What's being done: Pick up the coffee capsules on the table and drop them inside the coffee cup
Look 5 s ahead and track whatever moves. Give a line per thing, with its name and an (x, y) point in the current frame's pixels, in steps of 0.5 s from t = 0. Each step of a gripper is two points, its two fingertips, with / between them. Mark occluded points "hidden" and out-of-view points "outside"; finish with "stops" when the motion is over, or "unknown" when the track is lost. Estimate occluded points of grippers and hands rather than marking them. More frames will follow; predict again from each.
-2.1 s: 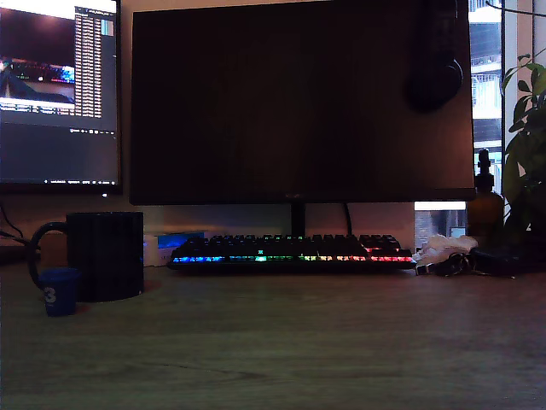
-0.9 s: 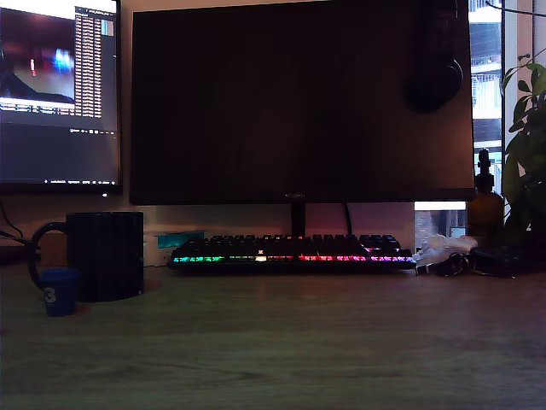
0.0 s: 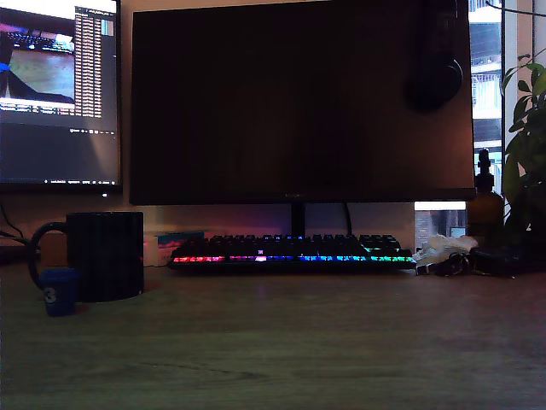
blue coffee capsule: (60, 291) (60, 291) (60, 291) (60, 291) (60, 291) (60, 291) (60, 291) (60, 291) (60, 291) (66, 290) (81, 286)
black robot gripper: outside outside outside (15, 242)/(3, 237) (26, 265)/(9, 258) (42, 301)/(17, 291) (72, 311)/(39, 298) (86, 308)/(54, 296) (92, 306)/(59, 295) (104, 303)/(70, 295) (106, 304)/(89, 297)

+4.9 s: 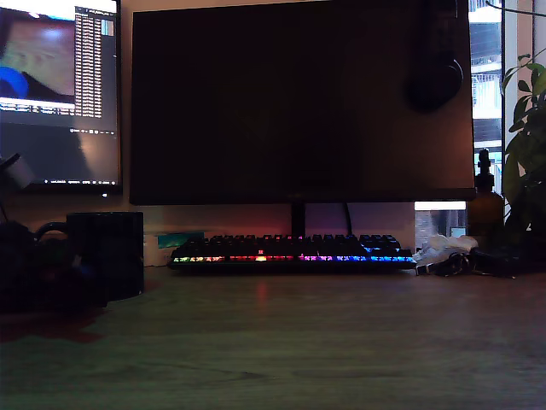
blue coffee capsule: (79, 287) (77, 288) (58, 262) (53, 168) (77, 95) (98, 108) (103, 181) (96, 190) hidden hidden hidden
black robot gripper: (106, 304)/(86, 297) (100, 306)/(86, 300) (81, 276)/(67, 274) (78, 179)/(63, 184) (101, 108)/(84, 114) (121, 122)/(105, 127) (124, 195)/(105, 201) (116, 206)/(94, 210) (121, 204)/(93, 210) (127, 202)/(92, 210) (130, 194)/(88, 202)

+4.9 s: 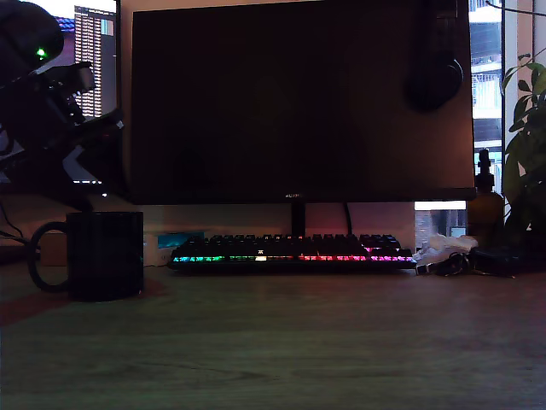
black robot gripper: (132, 201)/(90, 210) (120, 165)/(80, 170) (107, 130)/(70, 130) (97, 108)/(61, 102) (102, 107)/(67, 103) (140, 139)/(104, 135) (149, 171)/(114, 167) (169, 196)/(135, 190) (186, 221)/(152, 214) (193, 248)/(159, 239) (210, 270)/(178, 260)

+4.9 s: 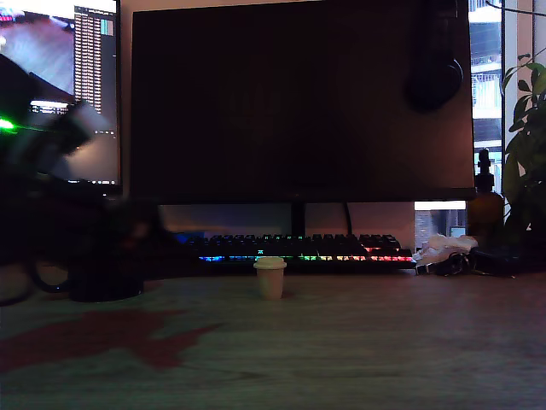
white coffee capsule: (270, 278) (270, 278) (270, 278) (270, 278) (270, 278) (270, 278) (270, 278) (265, 244) (228, 192) (179, 146) (132, 146)
black robot gripper: (203, 270)/(171, 260) (240, 271)/(207, 261) (276, 272)/(244, 263) (294, 276)/(261, 267) (296, 288)/(268, 279) (290, 292)/(274, 284) (288, 292)/(276, 284) (281, 257)/(269, 250) (244, 205)/(231, 200) (195, 159)/(182, 156) (148, 159)/(133, 159)

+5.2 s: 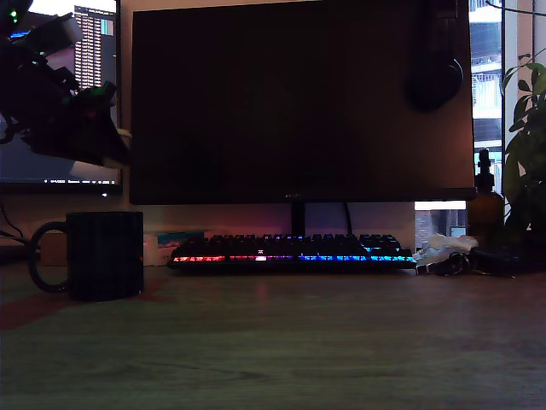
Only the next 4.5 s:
white coffee capsule: (118, 149) (101, 180) hidden hidden hidden hidden hidden hidden hidden hidden
black robot gripper: (134, 162)/(119, 163) (119, 194)/(102, 196) (122, 196)/(99, 199) (124, 198)/(96, 203) (127, 200)/(93, 206) (119, 174)/(89, 180) (89, 115)/(71, 118) (67, 89)/(47, 87) outside outside

